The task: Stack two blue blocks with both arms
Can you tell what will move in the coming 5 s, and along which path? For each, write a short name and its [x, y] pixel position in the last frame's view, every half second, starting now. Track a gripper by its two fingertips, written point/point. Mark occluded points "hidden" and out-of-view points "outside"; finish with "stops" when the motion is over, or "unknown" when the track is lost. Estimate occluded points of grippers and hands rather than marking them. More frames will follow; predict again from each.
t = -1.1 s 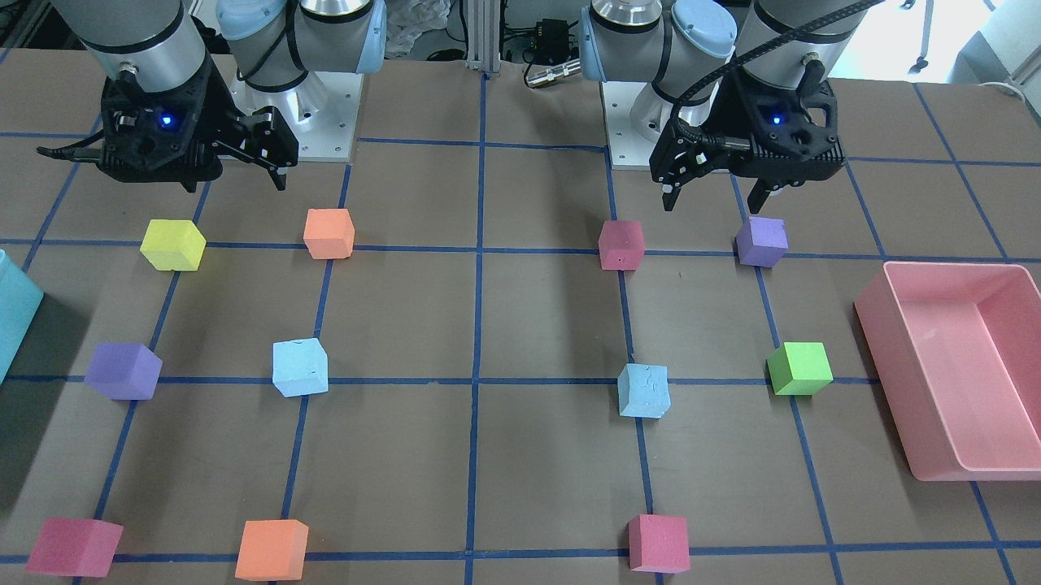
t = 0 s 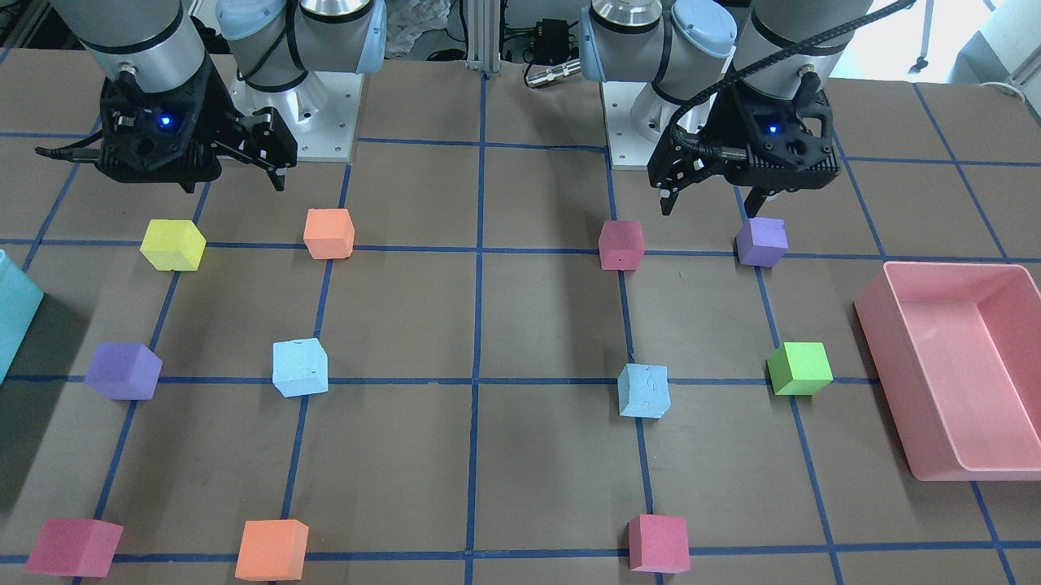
light blue block: [299, 367] [299, 367] [299, 367] [299, 367] [302, 365] [310, 359] [357, 339] [454, 301] [472, 305] stops
light blue block: [644, 390] [644, 390] [644, 390] [644, 390] [644, 390] [644, 390] [644, 390] [644, 390] [644, 390] [639, 387] [615, 368]
robot's left gripper: [743, 215]/[667, 212] [741, 216]/[665, 212] [731, 228]/[658, 225] [708, 305]/[641, 302] [691, 364]/[628, 362] [680, 390]/[620, 388] [673, 393]/[615, 391] [667, 393]/[616, 391] [657, 395]/[625, 394] [657, 392]/[628, 391] [653, 376]/[623, 374]
robot's right gripper: [279, 187]/[197, 189] [292, 251]/[214, 256] [311, 344]/[241, 350] [323, 359]/[259, 365] [330, 355]/[271, 361] [322, 360]/[285, 363] [379, 316]/[341, 318] [473, 292]/[438, 290] [497, 300]/[464, 298] [491, 294]/[459, 291] [498, 290]/[449, 286]

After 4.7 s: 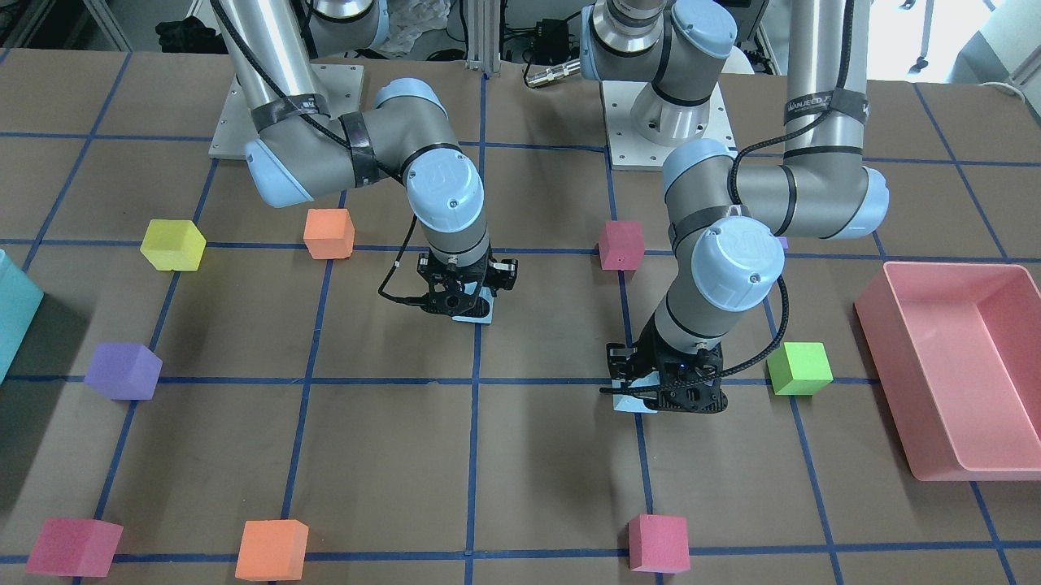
light blue block: [636, 385] [597, 353] [558, 321] [520, 290] [490, 282] stops
robot's left gripper: [654, 387]/[625, 386] [655, 356]/[625, 355] [609, 317]/[578, 316] [535, 288]/[505, 287] [497, 279]/[467, 276] [486, 282]/[457, 280] [496, 285]/[448, 281] [498, 282]/[438, 278] [497, 280]/[437, 275] [501, 280]/[439, 275] [586, 277]/[516, 270]
robot's right gripper: [492, 291]/[457, 288] [497, 290]/[441, 285] [441, 300]/[377, 291] [354, 297]/[277, 292] [276, 268]/[195, 264] [270, 238]/[189, 234] [269, 226]/[187, 221] [268, 225]/[186, 220] stops

